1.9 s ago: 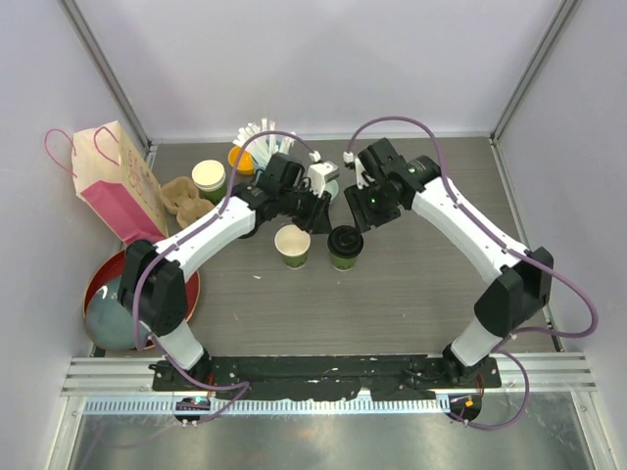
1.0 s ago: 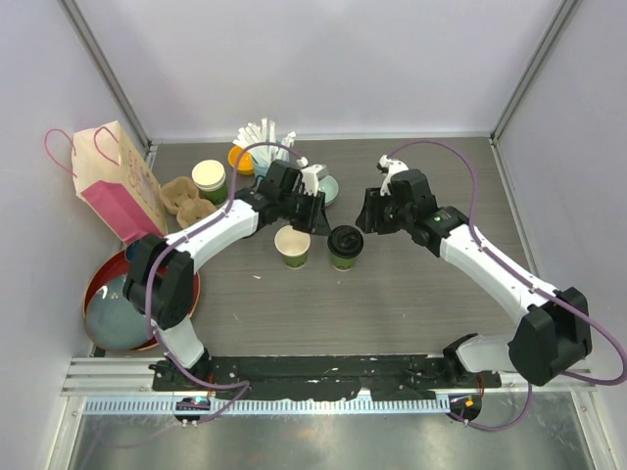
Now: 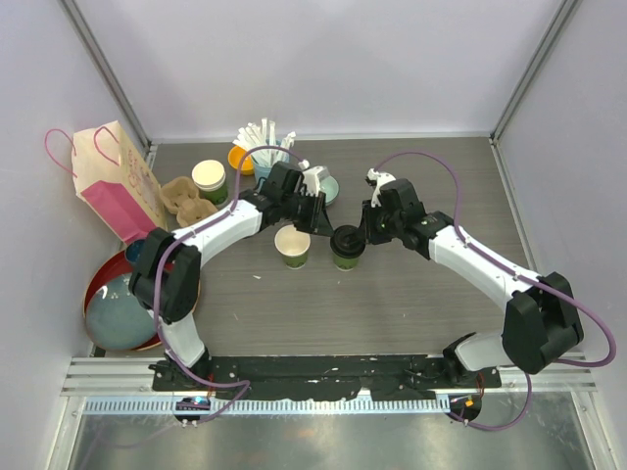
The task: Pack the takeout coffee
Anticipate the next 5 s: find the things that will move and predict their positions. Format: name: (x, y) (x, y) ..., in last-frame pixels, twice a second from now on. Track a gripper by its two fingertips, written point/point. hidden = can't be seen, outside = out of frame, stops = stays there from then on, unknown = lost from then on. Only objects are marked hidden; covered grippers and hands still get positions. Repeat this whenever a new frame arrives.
green cup with black lid: (347, 248) (350, 245) (352, 244) (353, 244) (349, 251) (346, 256) (343, 260) stops
robot's left gripper: (332, 234)/(334, 234) (336, 233)/(336, 233) (340, 233)/(340, 233) (339, 231)/(340, 232) (328, 241)/(334, 243) (324, 238)/(331, 240) (323, 241)/(330, 241) (324, 243)/(329, 243) (322, 241)/(327, 242) (323, 247)/(327, 247) (328, 249)/(329, 249)
robot's right gripper: (358, 236)/(361, 235) (360, 234)/(363, 233) (364, 232)/(367, 232) (363, 231)/(366, 231) (356, 236)/(358, 235) (348, 240)/(349, 237) (343, 243)/(344, 238) (342, 241)/(347, 224) (348, 225)/(363, 214) (353, 245)/(364, 243) (351, 248)/(358, 247)

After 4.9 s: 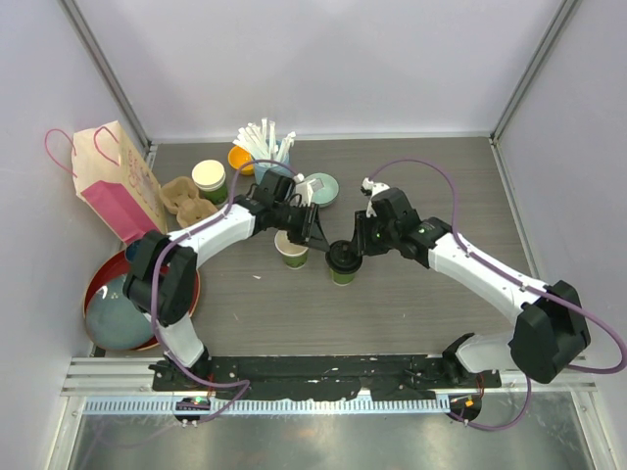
robot's right gripper: (351, 248)/(359, 247) (355, 249)/(359, 249) (359, 251)/(362, 250) (363, 250)/(366, 250) (360, 246)/(365, 245) (358, 247)/(364, 244) (353, 241)/(369, 234) (355, 253)/(370, 248) stops

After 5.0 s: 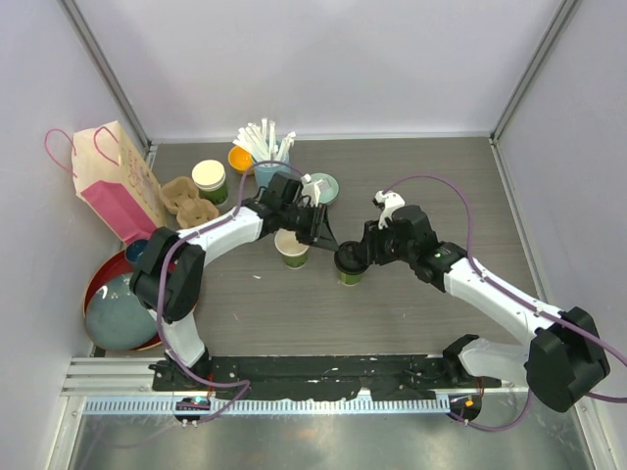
green cup with black lid: (351, 262) (351, 261) (352, 250) (347, 236) (352, 235) stops
black plastic lid: hidden (242, 219) (242, 219) (242, 219) (242, 219) (242, 219) (241, 218) (240, 207) (251, 203) (285, 232) (289, 239)
robot's left gripper: (335, 248)/(338, 248) (328, 218)/(334, 218) (307, 206)/(313, 208) (260, 202)/(268, 204) (245, 211)/(255, 215) (244, 210)/(254, 215) (248, 215)/(252, 218) (251, 215)/(251, 215) (257, 205)/(257, 205) (290, 240)/(290, 240) (297, 244)/(297, 244)
robot's right gripper: (357, 252)/(368, 249) (358, 251)/(368, 248) (360, 239)/(371, 236) (354, 218)/(359, 217) (355, 222)/(366, 219) (353, 226)/(371, 220) (352, 222)/(371, 216) (352, 223)/(374, 215) (352, 223)/(379, 213) (354, 220)/(384, 210) (355, 220)/(385, 210)

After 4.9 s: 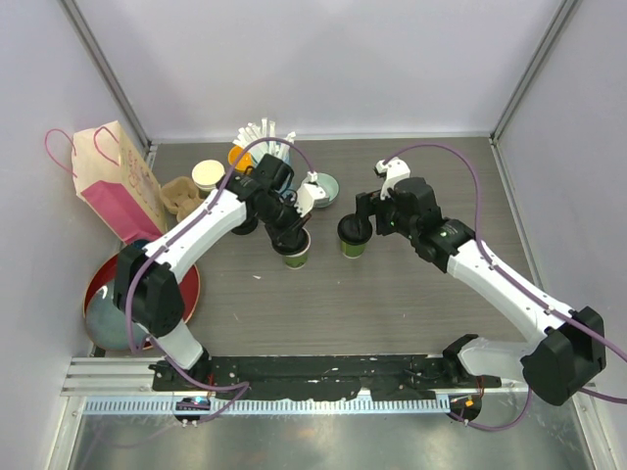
robot's left gripper: (296, 245)/(296, 245) (299, 244)/(300, 244) (301, 247)/(301, 247) (307, 253)/(307, 253) (299, 245)/(299, 245) (294, 233)/(300, 242) (267, 210)/(278, 216) (275, 218)/(286, 223) (277, 229)/(286, 233) stops
robot's right gripper: (355, 220)/(384, 210) (355, 221)/(385, 211) (355, 222)/(385, 212) (354, 224)/(381, 215) (349, 220)/(375, 211) (329, 219)/(347, 213) (307, 229)/(321, 229) (303, 239)/(314, 240) (302, 241)/(309, 242) (302, 240)/(303, 241) (302, 241)/(303, 241)

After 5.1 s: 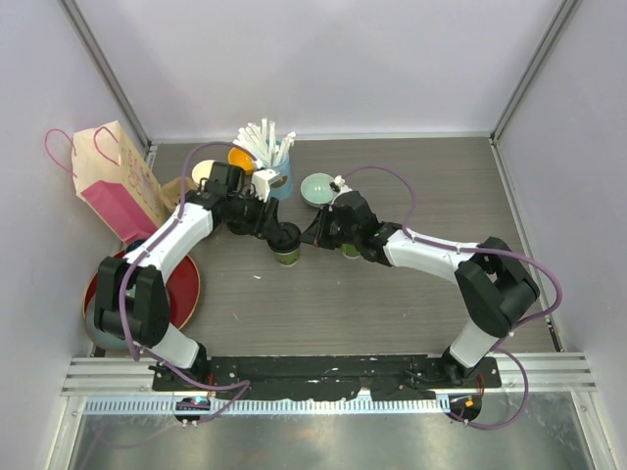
green paper cup: (285, 247) (284, 247) (282, 247) (276, 261) (282, 259) (284, 247) (283, 252) (282, 259) stops
black plastic lid: (284, 236) (283, 236) (284, 235) (299, 261) (306, 259) (307, 246) (306, 251) (305, 259) (305, 259) (303, 259) (300, 256)
robot's left gripper: (274, 231)/(282, 237) (272, 232)/(279, 237) (269, 243)/(279, 249) (262, 238)/(272, 243) (255, 246)/(265, 251) (265, 236)/(275, 247) (270, 232)/(279, 244) (268, 239)/(277, 251) stops
robot's right gripper: (302, 241)/(303, 241) (301, 238)/(301, 238) (300, 233)/(301, 233) (299, 233)/(301, 233) (315, 255)/(329, 253) (306, 259)/(323, 255) (307, 258)/(317, 241) (316, 279)/(319, 263) (315, 273)/(315, 256) (311, 274)/(310, 260) (307, 267)/(307, 264)

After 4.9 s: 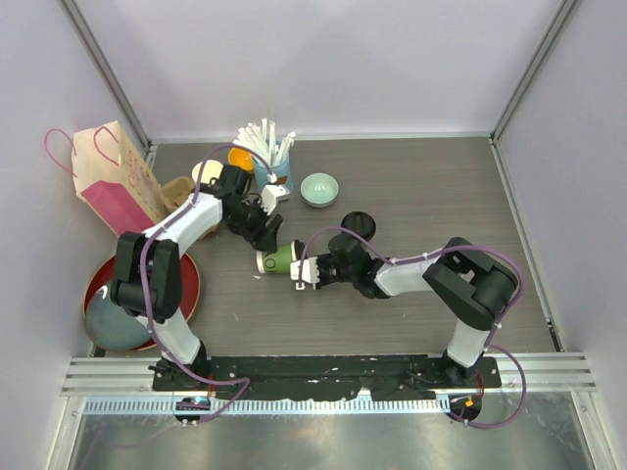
green paper cup: (278, 258) (278, 258) (293, 255) (314, 259) (327, 266) hidden hidden hidden hidden (317, 294) (317, 294)
black plastic lid: (300, 256) (301, 256) hidden hidden (331, 264) (322, 281) (318, 285) (317, 285) hidden (317, 286) (317, 286)
robot's left gripper: (268, 239)/(277, 250) (266, 235)/(275, 246) (258, 227)/(269, 237) (256, 226)/(268, 236) (258, 231)/(269, 240) (260, 233)/(271, 242) (265, 239)/(275, 248) (266, 240)/(276, 249) (265, 241)/(275, 250) (276, 234)/(285, 242) (293, 261)/(300, 267)
robot's right gripper: (309, 267)/(309, 263) (309, 269)/(309, 267) (319, 257)/(319, 255) (345, 269)/(344, 268) (346, 278)/(345, 277) (339, 291)/(337, 290) (336, 294)/(334, 293) (339, 287)/(331, 282) (334, 284)/(318, 265) (335, 258)/(358, 251) (331, 280)/(343, 282)

